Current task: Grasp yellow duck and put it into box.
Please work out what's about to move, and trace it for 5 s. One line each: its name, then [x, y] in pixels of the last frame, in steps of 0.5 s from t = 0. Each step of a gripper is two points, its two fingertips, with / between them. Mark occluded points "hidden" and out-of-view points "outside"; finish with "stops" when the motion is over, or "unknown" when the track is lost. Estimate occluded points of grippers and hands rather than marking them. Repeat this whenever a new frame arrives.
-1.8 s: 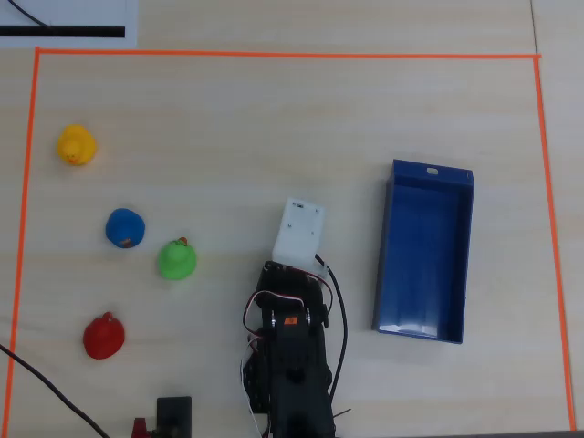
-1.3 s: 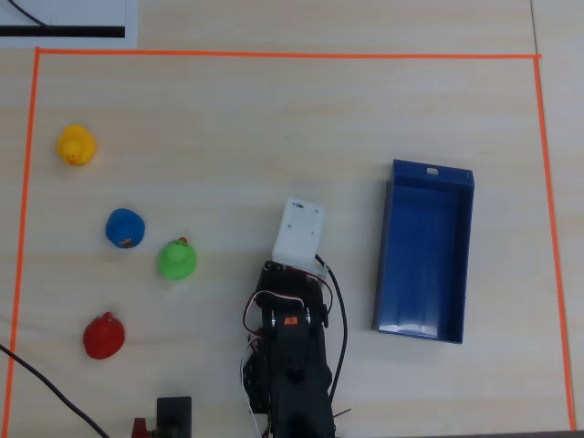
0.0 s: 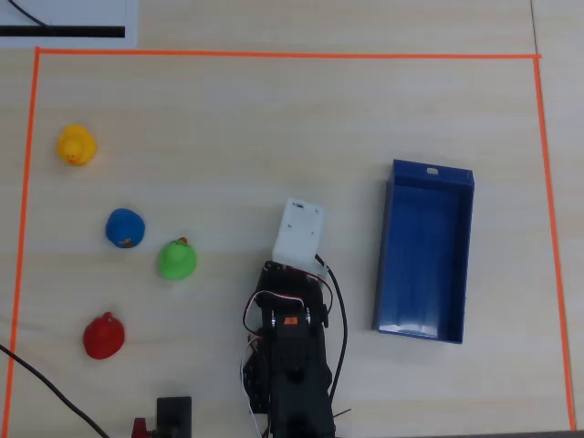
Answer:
gripper: [285, 269]/[281, 268] [285, 269]/[281, 268] [285, 269]/[285, 269] [282, 237]/[282, 237] [272, 150]/[266, 150] [238, 146]/[218, 152] [202, 147]/[173, 161] [177, 133]/[142, 146] [155, 158]/[119, 176] [118, 172]/[84, 194] [95, 164]/[61, 184]

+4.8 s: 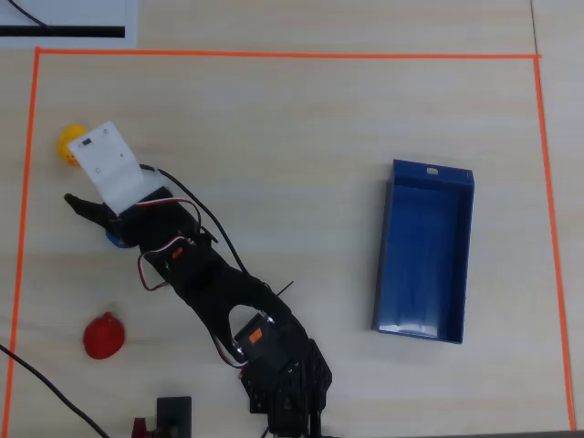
yellow rubber duck: [77, 145] [77, 145] [77, 145] [77, 145] [77, 145] [77, 145] [76, 145] [75, 146] [77, 143] [124, 77] [330, 133]
gripper: [105, 167]/[70, 186] [81, 151]/[47, 169] [73, 142]/[38, 160] [67, 132]/[32, 147] [77, 121]/[42, 135] [82, 124]/[48, 136] [84, 134]/[50, 146] [80, 138]/[50, 149] [77, 143]/[72, 145] [134, 76]/[128, 77] [347, 137]/[341, 136]

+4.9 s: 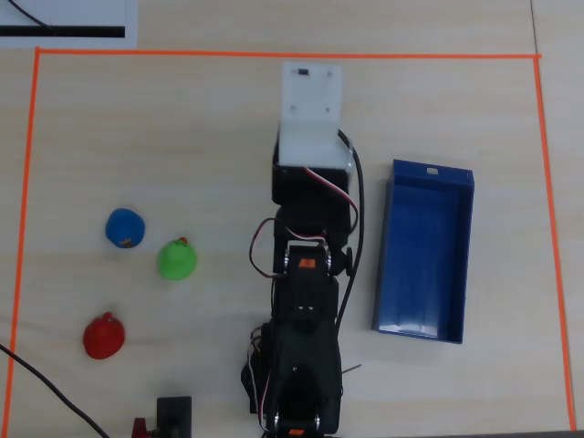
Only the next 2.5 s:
yellow rubber duck: [310, 120] [410, 185] [418, 212] [425, 239] [422, 247] [421, 247]
gripper: [315, 109]/[309, 109] [410, 188]/[404, 186] [429, 219]/[424, 217] [431, 239]/[423, 234] [442, 203]/[418, 188] [319, 210]/[319, 210]

